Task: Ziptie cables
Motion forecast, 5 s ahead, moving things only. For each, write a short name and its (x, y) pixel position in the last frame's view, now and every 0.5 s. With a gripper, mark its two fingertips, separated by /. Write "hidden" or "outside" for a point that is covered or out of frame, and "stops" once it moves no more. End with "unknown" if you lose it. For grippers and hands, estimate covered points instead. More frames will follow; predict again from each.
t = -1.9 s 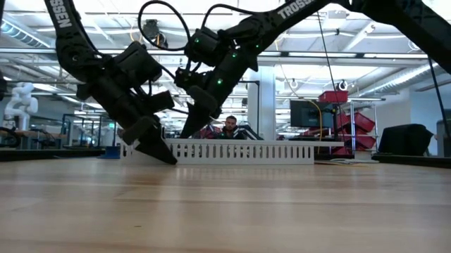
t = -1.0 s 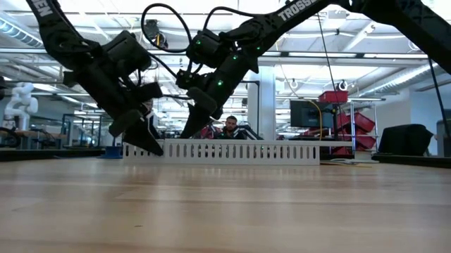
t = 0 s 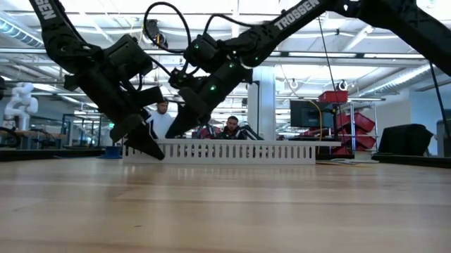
white cable duct cover: (247, 142) (246, 142) (242, 142) (244, 142) (244, 142) (241, 142) (243, 142) (243, 141) (241, 141) (235, 141) (231, 141)
robot's left gripper: (164, 153)/(163, 158) (165, 152)/(164, 158) (154, 152)/(151, 161) (152, 143)/(151, 153) (150, 148)/(150, 154) (151, 150)/(150, 154) (152, 150)/(150, 154) (152, 152)/(146, 157) (151, 157)/(147, 163) (147, 167)/(144, 174) (150, 165)/(147, 170)
robot's right gripper: (169, 155)/(169, 155) (170, 120)/(170, 120) (181, 150)/(181, 150) (181, 152)/(181, 152) (181, 153)/(181, 153) (165, 156)/(165, 156) (169, 125)/(169, 125) (178, 133)/(178, 133) (165, 142)/(165, 142) (172, 154)/(172, 154) (151, 150)/(151, 150)

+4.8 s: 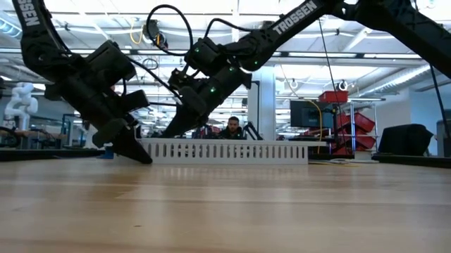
robot's left gripper: (147, 166)/(144, 172) (153, 155)/(150, 160) (157, 147)/(151, 151) (135, 153)/(128, 157) (133, 146)/(128, 149) (135, 144)/(131, 146) (135, 150)/(134, 151) (140, 158)/(139, 159) (140, 159)/(138, 160) (139, 160)/(137, 161) (138, 161)/(135, 163)
robot's right gripper: (167, 152)/(167, 152) (150, 134)/(150, 134) (162, 125)/(162, 125) (166, 130)/(166, 130) (166, 130)/(166, 130) (165, 129)/(165, 129) (164, 133)/(164, 133) (151, 139)/(151, 139) (176, 134)/(176, 134) (155, 140)/(155, 140) (153, 117)/(153, 117)

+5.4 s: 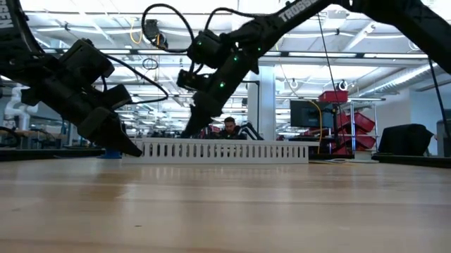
robot's left gripper: (137, 162)/(135, 164) (140, 161)/(138, 163) (142, 160)/(138, 163) (143, 159)/(135, 163) (134, 160)/(125, 164) stops
robot's right gripper: (183, 138)/(183, 138) (153, 146)/(153, 146) (170, 126)/(170, 126) (183, 131)/(183, 131) (185, 131)/(185, 131) (172, 140)/(172, 140) (151, 136)/(151, 136) (167, 129)/(167, 129) (145, 134)/(145, 134) (192, 123)/(192, 123) (173, 150)/(173, 150)

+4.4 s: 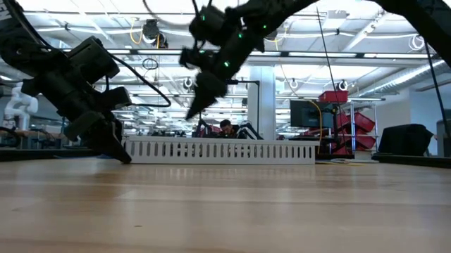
robot's left gripper: (132, 160)/(127, 163) (131, 161)/(126, 164) (131, 162)/(126, 164) (138, 140)/(126, 136) (148, 47)/(138, 31) (124, 34)/(114, 17) (130, 47)/(119, 33) (124, 52)/(113, 39) (127, 64)/(118, 52) (129, 84)/(121, 73) (128, 74)/(118, 62)
robot's right gripper: (183, 117)/(183, 117) (175, 149)/(175, 149) (176, 148)/(176, 148) (206, 55)/(206, 55) outside (325, 36)/(324, 38) (333, 45)/(331, 48) (341, 41)/(339, 44) (344, 85)/(342, 87) (346, 110)/(345, 111) (348, 84)/(346, 86)

